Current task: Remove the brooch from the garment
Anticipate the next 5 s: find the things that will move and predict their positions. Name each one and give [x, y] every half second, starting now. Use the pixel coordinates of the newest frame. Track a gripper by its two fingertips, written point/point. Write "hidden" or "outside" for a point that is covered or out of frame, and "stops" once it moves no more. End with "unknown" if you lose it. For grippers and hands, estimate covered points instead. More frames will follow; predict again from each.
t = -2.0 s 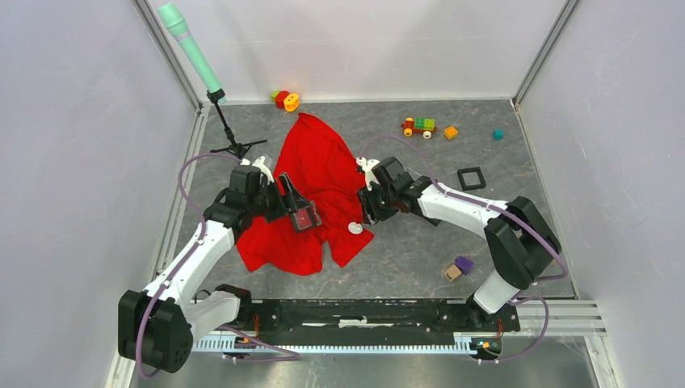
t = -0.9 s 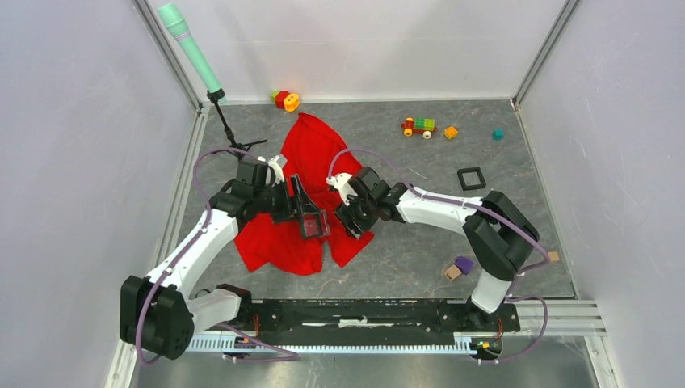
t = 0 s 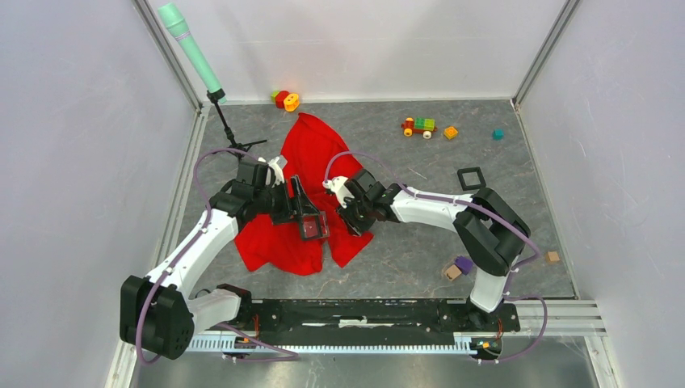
black square display box with clear window: [312, 226] [312, 226] [313, 226] [314, 225] [313, 250] [312, 262] [317, 261] [306, 250] [281, 231] [262, 219] [256, 224]
round white brooch: hidden [353, 229] [346, 241] [338, 253] [337, 255] [335, 256] [335, 256] hidden hidden hidden hidden
robot's left gripper: [301, 218]/[318, 212] [301, 218]/[318, 212] [301, 217]/[318, 212] [301, 217]/[318, 211] [303, 242]/[320, 237] [301, 256]/[319, 249] [308, 252]/[324, 245] [307, 251]/[323, 243] [280, 225]/[300, 216] [238, 208]/[262, 200] [233, 211]/[259, 204]
robot's right gripper: [351, 231]/[354, 227] [348, 230]/[351, 227] [335, 247]/[339, 242] [344, 239]/[352, 233] [345, 253]/[352, 249] [340, 255]/[346, 253] [335, 256]/[340, 255] [333, 253]/[338, 252] [328, 261]/[342, 244] [329, 265]/[343, 245] [326, 257]/[332, 249]

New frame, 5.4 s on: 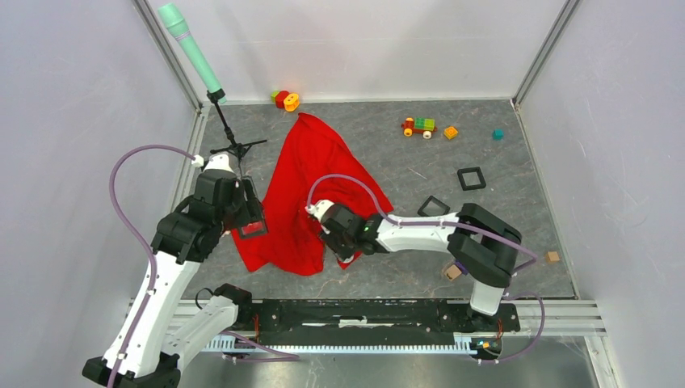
black square display box with clear window: [252, 227] [256, 228] [260, 228] [261, 228] [262, 228] [278, 231] [294, 234] [300, 235] stops
round white brooch: [348, 257] hidden hidden hidden [350, 240] hidden hidden hidden hidden hidden hidden
robot's left gripper: [235, 213]/[260, 206] [241, 215]/[266, 208] [244, 215]/[269, 209] [244, 216]/[269, 210] [246, 215]/[270, 209] [262, 217]/[285, 212] [283, 222]/[304, 219] [287, 223]/[307, 220] [288, 223]/[308, 220] stops
robot's right gripper: [336, 251]/[342, 246] [336, 264]/[350, 245] [339, 262]/[349, 250] [338, 252]/[343, 247] [340, 222]/[344, 220] [344, 228]/[354, 219] [346, 244]/[360, 233] stops

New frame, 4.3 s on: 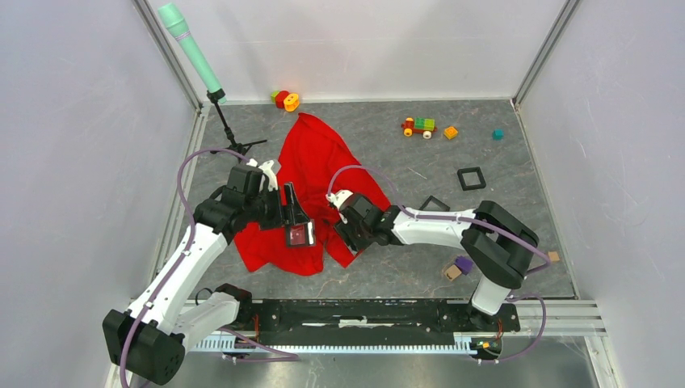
black square display box with clear window: [301, 234] [303, 236] [309, 239] [316, 239] [321, 237] [322, 236] [324, 236] [325, 236] [325, 236] [331, 235] [338, 234]
robot's left gripper: [288, 223]/[308, 219] [291, 226]/[310, 222] [298, 229]/[316, 225] [306, 230]/[323, 225] [310, 227]/[326, 222] [311, 227]/[327, 222] [313, 226]/[328, 221] [313, 226]/[329, 221] [313, 226]/[328, 221] [319, 230]/[333, 222] [329, 226]/[341, 217]
robot's right gripper: [349, 246]/[361, 236] [348, 244]/[358, 236] [349, 241]/[357, 234] [353, 234]/[363, 226] [360, 231]/[374, 222] [357, 231]/[372, 224] [358, 231]/[374, 226] [358, 226]/[372, 223] [360, 224]/[372, 221] [356, 226]/[367, 220] [342, 230]/[351, 223]

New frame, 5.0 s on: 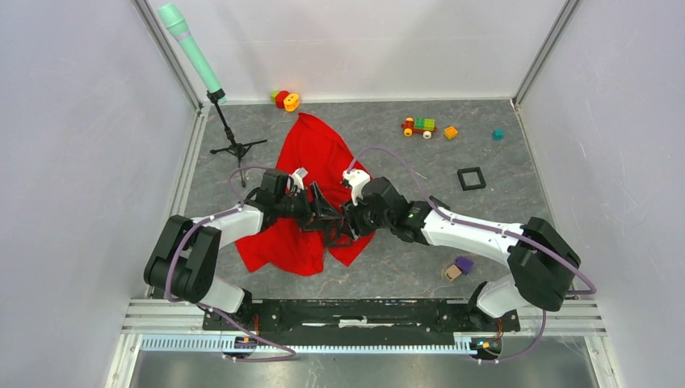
black square display box with clear window: [338, 234] [340, 233] [342, 233] [341, 235] [340, 236] [336, 244] stops
robot's left gripper: [329, 226]/[341, 217] [334, 225]/[344, 214] [334, 225]/[344, 215] [332, 227]/[342, 217] [331, 227]/[342, 217] [329, 228]/[343, 216] [318, 228]/[336, 218] [306, 227]/[321, 225] [307, 237]/[320, 237] stops
robot's right gripper: [342, 230]/[351, 223] [350, 236]/[358, 229] [347, 235]/[355, 227] [353, 230]/[362, 222] [344, 235]/[352, 226] [337, 242]/[345, 234] [333, 242]/[340, 233] [328, 241]/[336, 233] [328, 245]/[336, 237] [331, 248]/[340, 240] [332, 248]/[341, 240]

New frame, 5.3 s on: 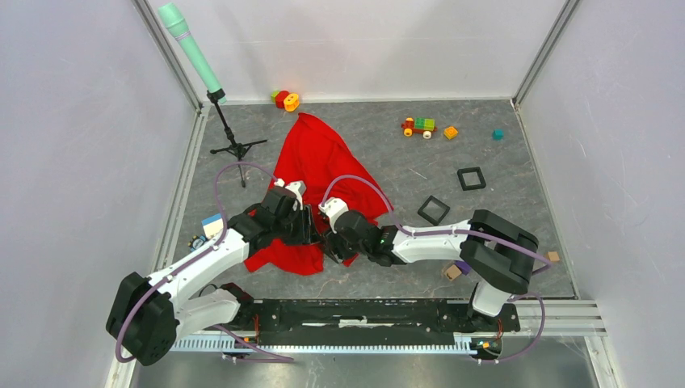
black square display box with clear window: [335, 249] [335, 249] [337, 247] [337, 248] [336, 249] [335, 250] [358, 244] [395, 235] [421, 230] [437, 230] [439, 231]
robot's left gripper: [309, 239]/[320, 239] [311, 240]/[321, 239] [321, 245]/[325, 245] [316, 243]/[322, 243] [296, 231]/[303, 229] [301, 237]/[308, 234] [300, 239]/[306, 236] [296, 235]/[302, 232] [297, 232]/[303, 229] [299, 232]/[315, 224] [291, 232]/[309, 223]
robot's right gripper: [331, 249]/[342, 239] [327, 248]/[341, 234] [354, 260]/[367, 247] [343, 256]/[363, 237] [328, 258]/[347, 236] [334, 259]/[349, 242] [340, 257]/[355, 241] [386, 245]/[405, 235] [415, 240]/[436, 237] [429, 236]/[456, 237] [410, 232]/[438, 228]

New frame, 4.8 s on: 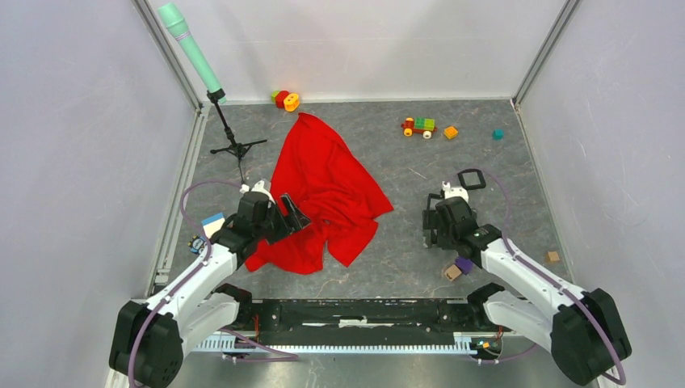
red garment: [316, 200] [315, 200] [316, 201] [324, 207] [332, 213] stops
small gold brooch: [326, 222] [326, 222] [327, 222] [330, 225] [333, 228] [334, 228] [334, 228] [341, 228] [348, 228] stops
robot's left gripper: [290, 231]/[309, 221] [296, 245]/[315, 237] [308, 241]/[308, 241] [306, 241]/[306, 241] [311, 271]/[330, 273] [292, 247]/[315, 244] [303, 235]/[321, 232] [309, 224]/[309, 224] [302, 227]/[309, 224] [308, 222]/[321, 218] [326, 225]/[336, 222]
robot's right gripper: [427, 238]/[457, 237] [370, 229]/[390, 221] [371, 220]/[371, 220] [414, 198]/[414, 198] [365, 222]/[385, 212] [372, 228]/[391, 215] [361, 243]/[374, 233] [390, 238]/[390, 238] [382, 235]/[392, 228] [352, 233]/[363, 226] [353, 227]/[353, 227]

